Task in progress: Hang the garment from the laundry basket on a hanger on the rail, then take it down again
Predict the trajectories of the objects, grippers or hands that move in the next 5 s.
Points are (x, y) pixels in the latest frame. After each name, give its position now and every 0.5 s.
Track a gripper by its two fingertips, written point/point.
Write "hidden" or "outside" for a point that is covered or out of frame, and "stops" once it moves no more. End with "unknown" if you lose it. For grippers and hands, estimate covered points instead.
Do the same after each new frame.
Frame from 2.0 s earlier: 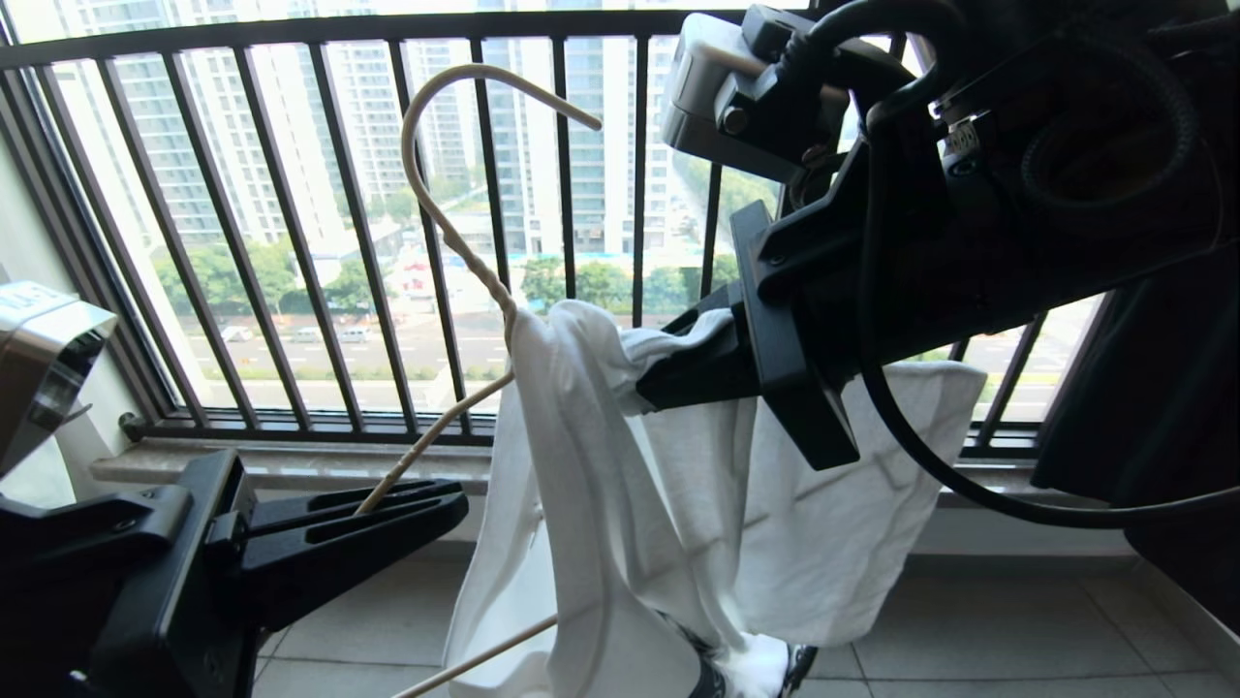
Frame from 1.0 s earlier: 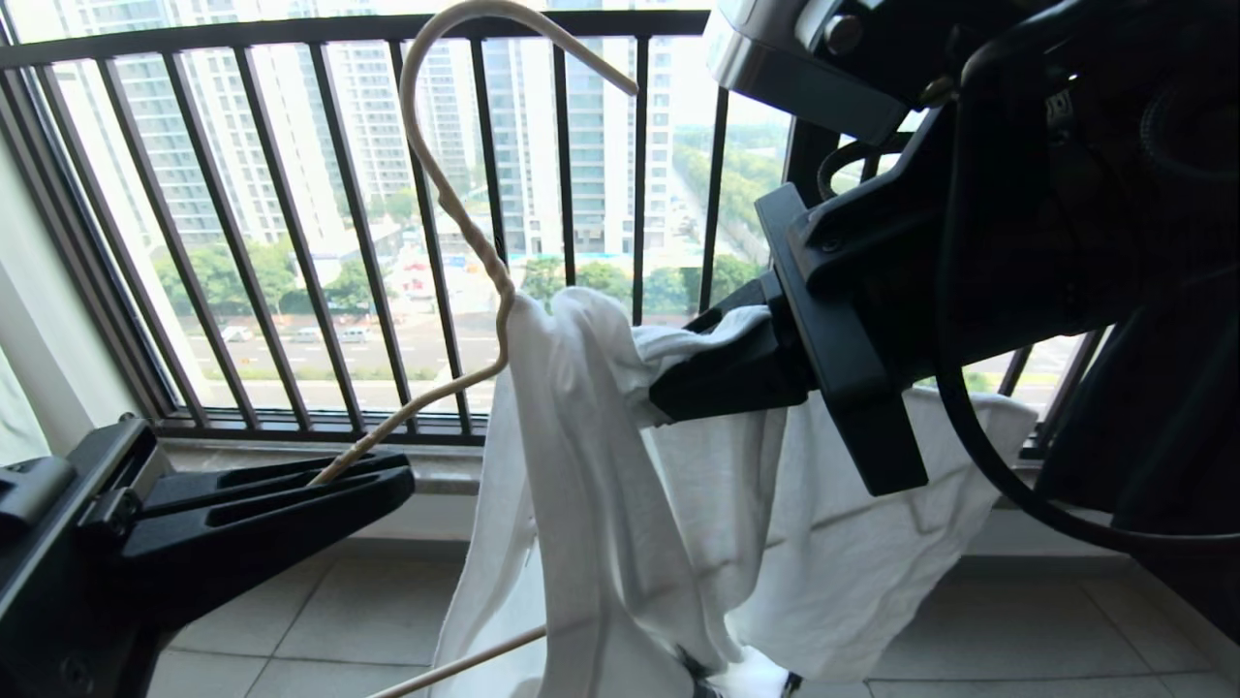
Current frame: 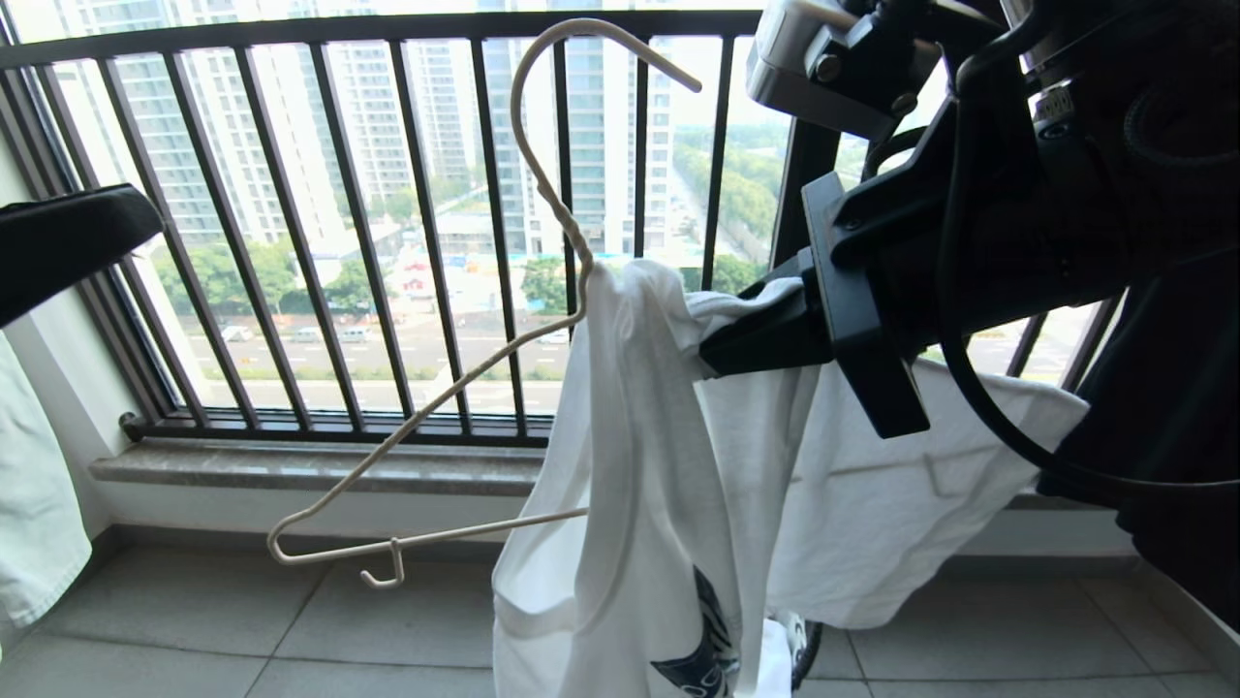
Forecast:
white printed T-shirt: (736, 504) (766, 473) (768, 449) (757, 442) (767, 425) (771, 420) (765, 420) (748, 416) (749, 429) (759, 421) (767, 409)
beige wire hanger: (639, 359) (701, 317) (691, 281) (679, 268) (687, 246) (691, 237) (695, 234) (722, 234) (735, 257) (757, 248) (780, 236)
robot's left gripper: (154, 195)/(161, 203) (180, 257)/(181, 255) (402, 466)/(421, 464) (482, 463)/(558, 452) (489, 462)/(588, 451) (491, 453)/(597, 440) (495, 445)/(559, 440) (510, 437)/(514, 437) (505, 431)/(509, 431) (484, 419)/(487, 419) (462, 404)/(466, 403)
robot's right gripper: (679, 365)/(680, 354) (732, 316)/(734, 308) (720, 276)/(723, 269) (707, 275)/(710, 269) (712, 259)/(716, 253) (703, 254)/(706, 246) (714, 249)/(718, 241) (747, 230)/(751, 224) (758, 254)/(762, 249) (795, 240)/(800, 235) (825, 231)/(829, 227)

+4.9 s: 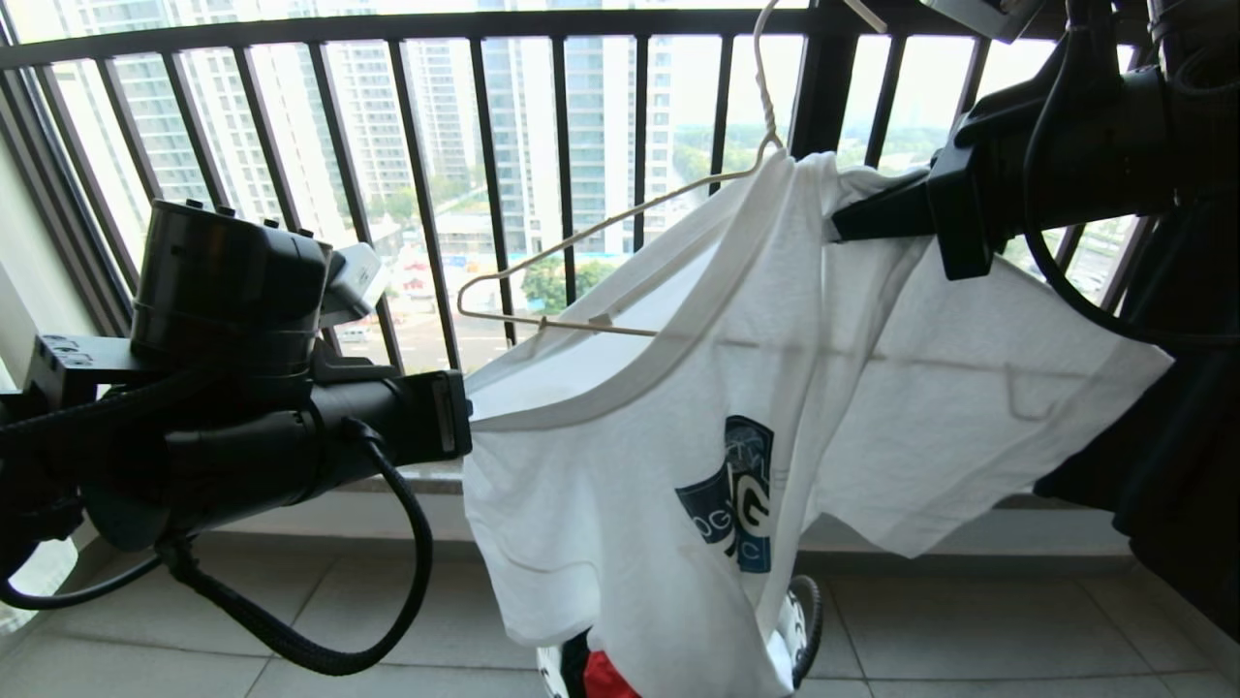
white printed T-shirt: (765, 411) (778, 398) (798, 390) (806, 385) (797, 380) (793, 375) (795, 375) (808, 375) (813, 381) (784, 406) (745, 426)
beige wire hanger: (779, 239) (785, 222) (800, 215) (796, 207) (780, 200) (778, 201) (785, 209) (805, 220) (813, 235) (789, 269) (754, 298)
robot's left gripper: (463, 404)/(466, 403) (480, 427)/(484, 426) (493, 429)/(496, 428) (503, 433)/(506, 432) (513, 432)/(516, 432) (500, 411)/(503, 410) (481, 394)/(484, 393) (480, 400)/(483, 399) (475, 395)/(478, 394) (458, 376)/(462, 375) (441, 357)/(444, 357)
robot's right gripper: (822, 233)/(826, 228) (829, 213)/(833, 209) (835, 195)/(839, 192) (830, 188)/(834, 185) (798, 182)/(802, 179) (805, 179)/(809, 177) (819, 172)/(823, 171) (831, 178)/(834, 176) (836, 186)/(839, 184) (823, 223)/(826, 220) (763, 278)/(767, 274)

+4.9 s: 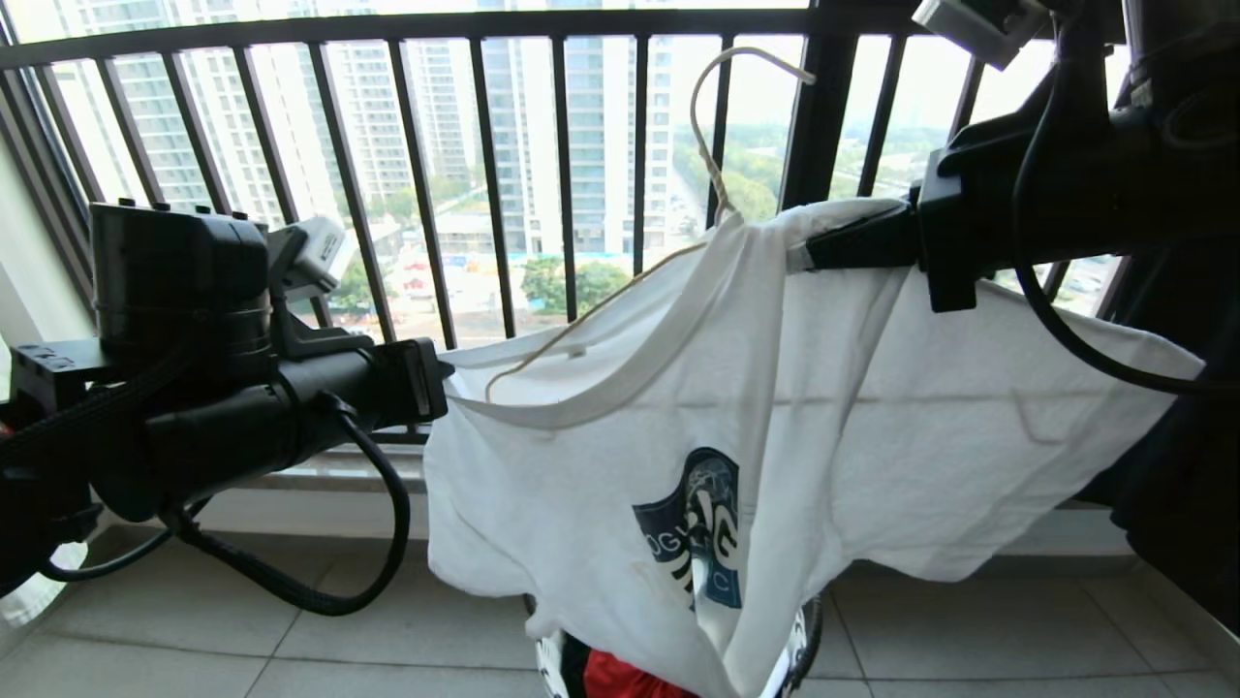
white printed T-shirt: (759, 427) (706, 425) (653, 423) (626, 417) (616, 407) (594, 389) (604, 396) (599, 389) (602, 379) (622, 364) (631, 367)
beige wire hanger: (767, 297) (716, 301) (666, 305) (647, 306) (649, 304) (633, 295) (639, 294) (635, 283) (636, 279) (643, 266) (651, 253)
robot's left gripper: (446, 362)/(450, 361) (422, 347)/(425, 346) (410, 290)/(414, 289) (364, 254)/(368, 253) (368, 211)/(372, 210) (404, 179)/(408, 179) (474, 165)/(478, 166) (533, 149)/(537, 149) (573, 62)/(577, 62) (520, 38)/(525, 37) (545, 50)/(550, 50)
robot's right gripper: (786, 260)/(789, 256) (704, 296)/(707, 292) (679, 264)/(684, 261) (720, 249)/(725, 246) (700, 257)/(705, 253) (687, 251)/(692, 249) (682, 266)/(688, 264) (668, 258)/(673, 257) (662, 254)/(668, 252) (668, 243)/(673, 242) (670, 226)/(675, 226)

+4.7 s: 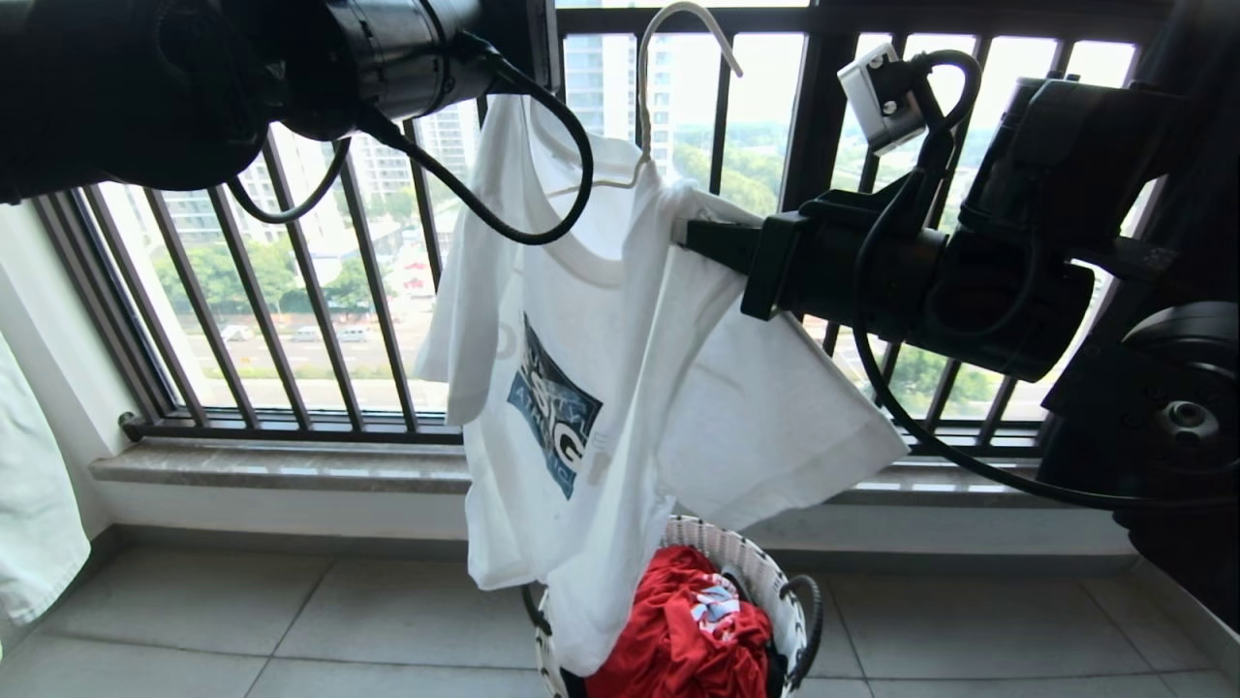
white printed T-shirt: (626, 364) (635, 368) (645, 372) (633, 370) (622, 369) (614, 370) (606, 372) (617, 375) (649, 368) (651, 368) (664, 368)
beige wire hanger: (647, 258) (655, 249) (663, 240) (652, 267) (641, 293) (637, 292) (634, 286) (643, 266) (670, 219) stops
robot's left gripper: (529, 31)/(534, 31) (559, 58)/(563, 58) (607, 87)/(611, 86) (573, 47)/(578, 47) outside (428, 45)/(432, 46) (362, 51)/(366, 53) (404, 79)/(408, 81) (443, 97)/(447, 99) (474, 88)/(477, 90) (501, 77)/(505, 78)
robot's right gripper: (671, 233)/(676, 232) (672, 218)/(676, 218) (672, 206)/(677, 206) (671, 205)/(676, 206) (644, 260)/(648, 260) (642, 263)/(646, 263) (645, 266)/(648, 267) (652, 242)/(655, 244) (686, 179)/(689, 182) (683, 185)/(686, 188) (684, 174)/(686, 179)

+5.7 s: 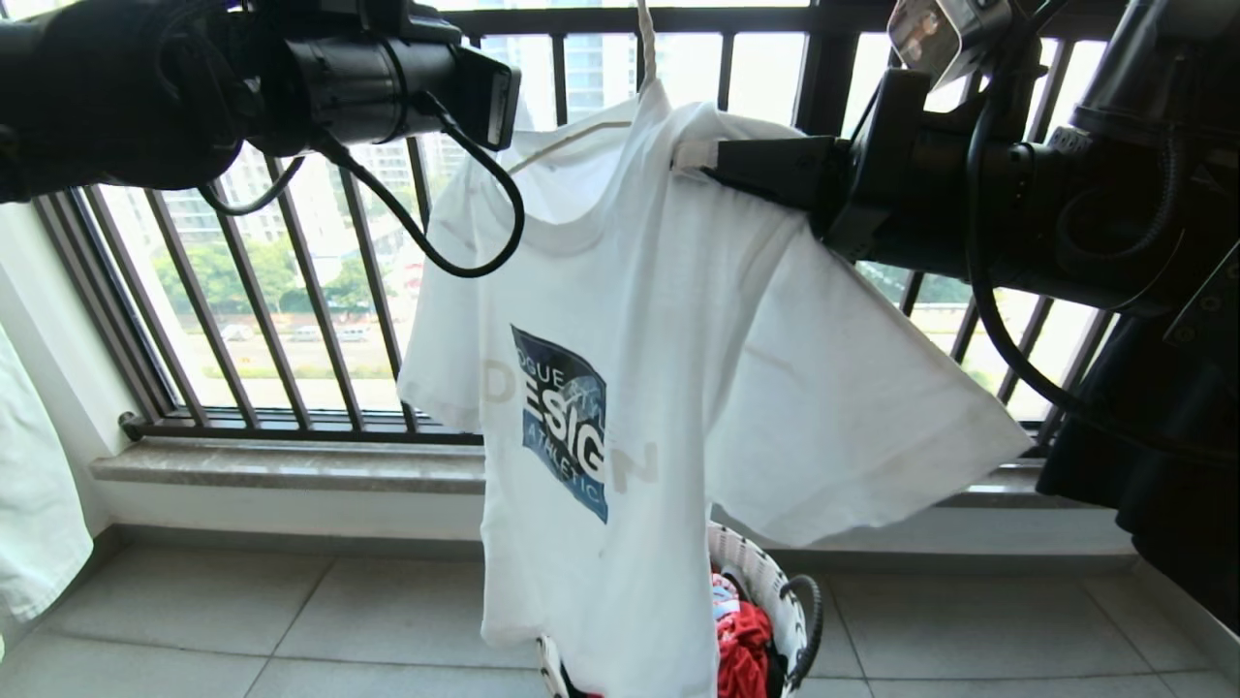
white printed T-shirt: (678, 368) (691, 367) (680, 343) (673, 346) (666, 348) (658, 349) (649, 349) (644, 361) (651, 361) (665, 360) (681, 344)
beige wire hanger: (682, 213) (688, 212) (694, 198) (686, 204) (677, 211) (672, 216) (668, 221) (655, 234) (661, 233) (675, 216) (684, 201)
robot's left gripper: (509, 76)/(512, 77) (578, 80)/(582, 81) (487, 12)/(491, 13) (544, 20)/(549, 21) (574, 20)/(579, 21) outside outside outside (634, 7)/(667, 11) (585, 60)/(698, 87) (536, 103)/(674, 147)
robot's right gripper: (684, 167)/(685, 173) (682, 167)/(684, 173) (701, 153)/(703, 158) (690, 163)/(692, 169) (680, 176)/(683, 180) (677, 180)/(679, 184) (670, 184)/(673, 189) (650, 200)/(652, 205) (652, 191)/(654, 196) (670, 173)/(672, 179) (687, 155)/(689, 161)

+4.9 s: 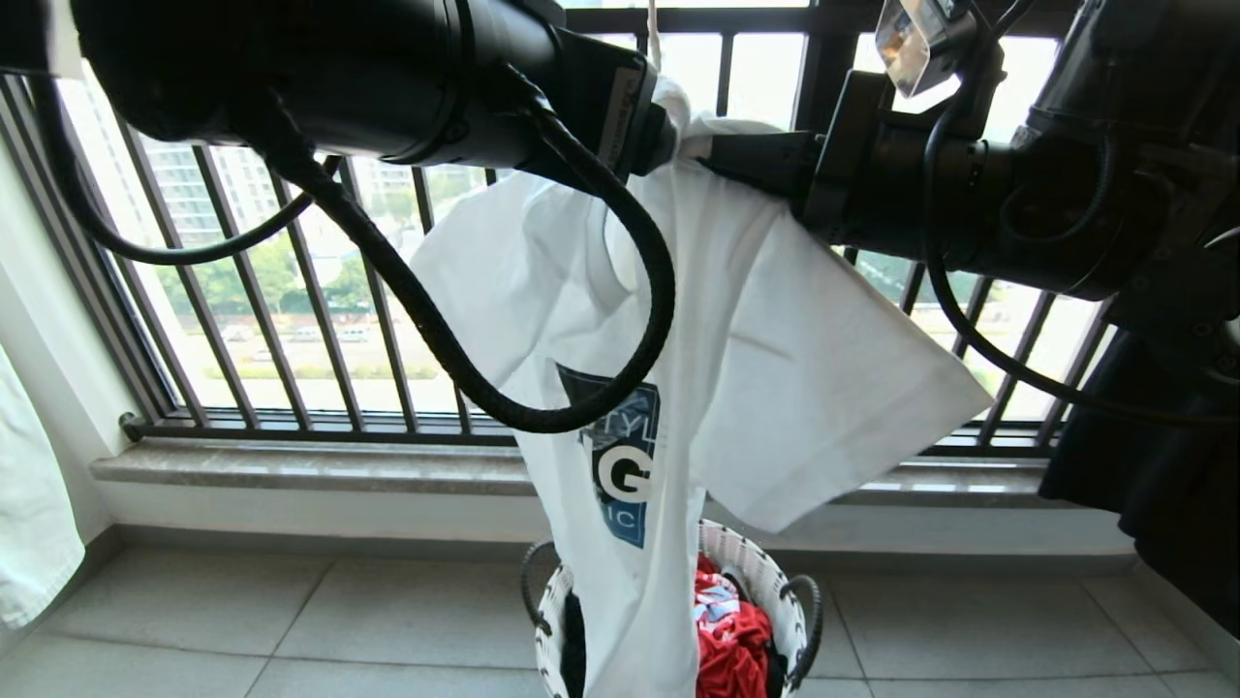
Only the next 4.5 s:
white printed T-shirt: (678, 345) (696, 334) (697, 334) (697, 338) (696, 344) (695, 358) (694, 372) (695, 385) stops
beige wire hanger: (682, 204) (700, 187) (704, 186) (704, 189) (702, 193) (702, 204) (703, 216) (707, 224) (716, 227) (719, 227)
robot's left gripper: (542, 94)/(679, 136) (502, 147)/(651, 193) (470, 128)/(593, 162) (398, 64)/(404, 66) (406, 87)/(410, 89) (459, 72)/(500, 127) (459, 122)/(503, 216) (448, 119)/(497, 231) (498, 166)/(547, 283) (543, 169)/(596, 278)
robot's right gripper: (685, 158)/(686, 163) (702, 140)/(703, 146) (709, 135)/(710, 141) (709, 135)/(710, 142) (705, 140)/(706, 147) (700, 152)/(701, 158) (710, 162)/(709, 168) (723, 175)/(721, 182) (737, 165)/(734, 173) (744, 162)/(740, 170)

